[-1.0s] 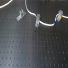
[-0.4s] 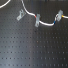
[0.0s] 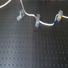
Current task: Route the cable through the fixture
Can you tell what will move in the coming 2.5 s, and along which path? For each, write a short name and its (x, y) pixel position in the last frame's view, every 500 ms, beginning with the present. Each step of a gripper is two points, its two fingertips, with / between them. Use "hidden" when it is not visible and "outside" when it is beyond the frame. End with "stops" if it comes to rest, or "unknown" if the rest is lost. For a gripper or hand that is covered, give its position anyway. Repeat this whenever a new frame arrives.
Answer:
white cable with colored bands: (33, 15) (33, 16) (32, 17) (32, 15) (32, 14) (32, 14)
robot gripper: outside outside outside (18, 1)/(20, 1) (20, 5)/(22, 5) (21, 6)/(22, 6)

